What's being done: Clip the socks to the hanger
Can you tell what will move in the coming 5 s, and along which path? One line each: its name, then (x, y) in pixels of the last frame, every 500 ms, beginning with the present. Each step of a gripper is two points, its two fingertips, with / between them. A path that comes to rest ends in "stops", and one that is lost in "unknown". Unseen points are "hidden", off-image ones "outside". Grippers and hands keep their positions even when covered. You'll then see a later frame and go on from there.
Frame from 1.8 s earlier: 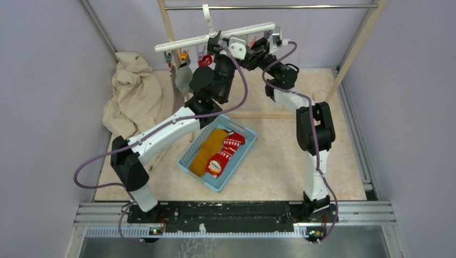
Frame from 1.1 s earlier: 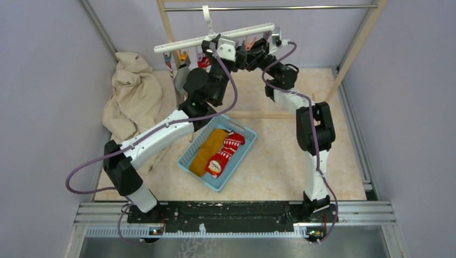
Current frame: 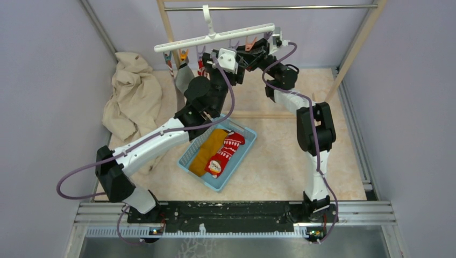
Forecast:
white clip hanger: (214, 40) (215, 40) (215, 40) (216, 40) (218, 40) (219, 39) (219, 40) (219, 43) (220, 47) stops
robot's left gripper: (221, 51)/(242, 57) (223, 41)/(244, 46) (226, 44)/(247, 50) (225, 41)/(245, 46) (230, 40)/(244, 43) (236, 40)/(236, 40) (235, 42)/(235, 42) (241, 47)/(241, 47) (244, 53)/(244, 53) (245, 58)/(245, 58) (243, 59)/(243, 59)
robot's right gripper: (227, 52)/(227, 50) (227, 52)/(228, 50) (228, 53)/(228, 51) (229, 53)/(229, 51) (229, 53)/(230, 51) (230, 54)/(230, 52) (234, 76)/(237, 66) (238, 91)/(241, 84) (227, 113)/(232, 104) (222, 131)/(229, 122) (220, 142)/(227, 135)

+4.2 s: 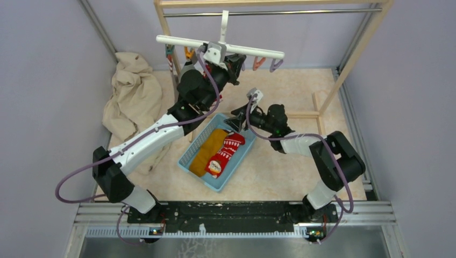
mustard sock with striped cuff: (209, 151) (209, 151) (209, 151) (216, 140) (228, 122) (236, 123) (241, 130) (237, 135) (237, 138) stops
robot's right gripper: (224, 119)/(231, 112) (223, 140)/(230, 132) (219, 140)/(225, 134) (221, 135)/(222, 135) (228, 118)/(229, 118) (250, 116)/(251, 116) (257, 123)/(257, 123) (241, 141)/(242, 141) (242, 139)/(250, 133) (254, 137)/(264, 135) (267, 129)/(273, 131)

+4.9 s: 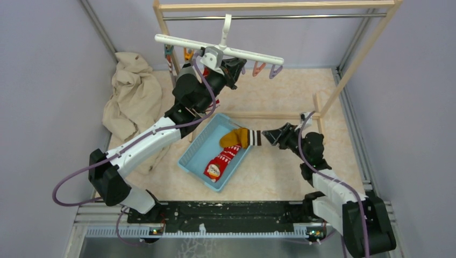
robot's right gripper: (264, 131)/(270, 132) (279, 125)/(278, 130) (274, 127)/(279, 130) (262, 138)/(269, 141) (256, 135)/(262, 139) (253, 135)/(256, 137) (253, 136)/(256, 138) (255, 143)/(257, 145) (253, 138)/(255, 139) (254, 139)/(254, 140) (257, 119)/(257, 119)

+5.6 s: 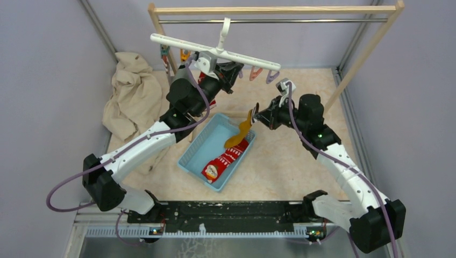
mustard sock with striped cuff: (243, 128) (238, 127) (236, 129) (241, 131) (242, 125) (241, 117) (239, 113) (235, 111) (234, 109) (234, 107) (233, 106)
red and white striped sock: (206, 91) (207, 94) (208, 98) (208, 100) (207, 99) (208, 97) stops
gray sock: (183, 85) (188, 92) (194, 102) (196, 104) (195, 103) stops
robot's right gripper: (255, 115)/(255, 115) (241, 109)/(241, 108) (239, 114)/(239, 114) (246, 114)/(246, 113) (245, 107)/(245, 107) (240, 95)/(240, 95) (238, 87)/(238, 87) (233, 90)/(233, 89) (233, 87)/(233, 86) (233, 84)/(233, 84) (233, 82)/(234, 81)

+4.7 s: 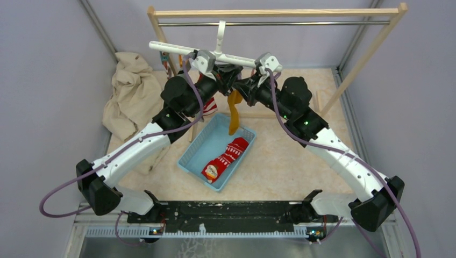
white clip hanger: (217, 58) (217, 59) (224, 47) (231, 32) (231, 37) stops
mustard sock with striped cuff: (234, 106) (232, 106) (237, 103) (246, 69) (240, 61) (244, 76) stops
red and white striped sock: (207, 95) (208, 96) (207, 93) (221, 74) (223, 77) (219, 78) stops
gray sock: (196, 100) (196, 100) (195, 100) (209, 85) (224, 105) (197, 89) (196, 93) (202, 86) hidden hidden hidden
robot's left gripper: (242, 66)/(242, 66) (243, 67)/(243, 67) (236, 64)/(249, 73) (227, 60)/(246, 71) (214, 65)/(236, 74) (198, 68)/(220, 72) stops
robot's right gripper: (233, 82)/(233, 82) (233, 81)/(234, 81) (237, 80)/(238, 79) (237, 80)/(256, 68) (259, 76)/(280, 67) (270, 72)/(289, 70) (282, 59)/(298, 57) (275, 45)/(287, 41) (264, 54)/(268, 44) (264, 49)/(266, 36) (264, 49)/(266, 36)

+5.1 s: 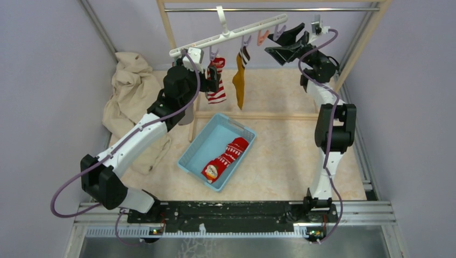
white clip hanger: (228, 37) (228, 36) (228, 37) (227, 37) (229, 39) (250, 36) (256, 39) (255, 43) (251, 45) stops
mustard sock with striped cuff: (241, 76) (243, 76) (241, 77) (242, 76) (241, 80) (261, 73) (267, 82) (260, 88) (259, 88) (247, 95) (255, 87)
red and white striped sock: (216, 81) (217, 80) (217, 81) (216, 81) (218, 84) (236, 76) (242, 80) (236, 80) (237, 74) (236, 70) (238, 66)
gray sock: hidden hidden hidden hidden (195, 100) (217, 79) (224, 80) (221, 75) (222, 64) (219, 60) (224, 56)
robot's left gripper: (199, 69)/(219, 73) (199, 69)/(219, 74) (200, 69)/(220, 74) (199, 69)/(219, 73) (213, 71)/(232, 79) (216, 72)/(235, 81) (213, 71)/(233, 80) (215, 71)/(234, 79) (240, 79)/(256, 91) (261, 77)/(271, 97) (270, 78)/(282, 95)
robot's right gripper: (265, 48)/(268, 36) (272, 40)/(275, 29) (272, 37)/(275, 29) (273, 36)/(273, 36) (278, 39)/(278, 38) (299, 34)/(300, 34) (305, 47)/(306, 47) (304, 63)/(305, 62) (289, 78)/(290, 77) (285, 84)/(285, 83) (283, 84)/(284, 83)

